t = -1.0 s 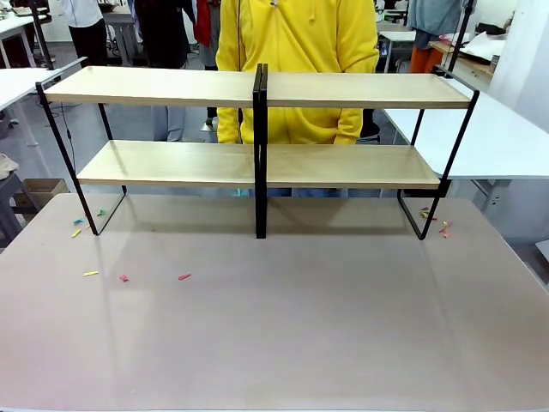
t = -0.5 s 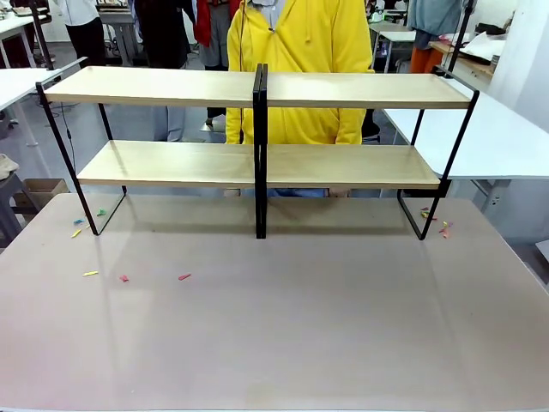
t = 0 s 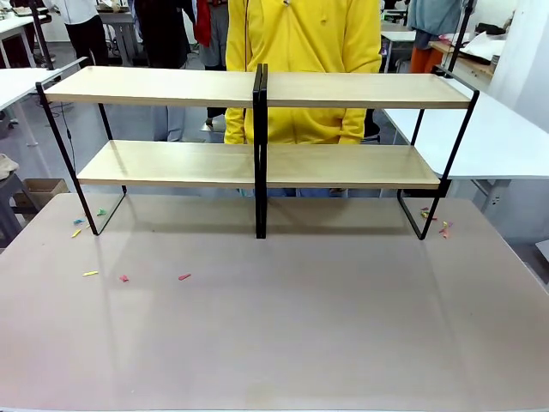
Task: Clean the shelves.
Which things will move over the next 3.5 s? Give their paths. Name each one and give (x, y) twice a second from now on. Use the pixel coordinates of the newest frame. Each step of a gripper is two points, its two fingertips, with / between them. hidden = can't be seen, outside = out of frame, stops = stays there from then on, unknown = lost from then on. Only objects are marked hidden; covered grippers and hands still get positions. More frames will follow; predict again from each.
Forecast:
turquoise microfiber duster: hidden (485, 5) (437, 189) (418, 275) (412, 295) (410, 307) (411, 315) (411, 324)
robot's left gripper: outside outside (29, 163)/(25, 181) (112, 204)/(116, 237) (109, 203)/(111, 236) stops
robot's right gripper: outside outside outside (524, 312)/(526, 312) (515, 299)/(526, 295) (537, 273)/(540, 266) outside outside

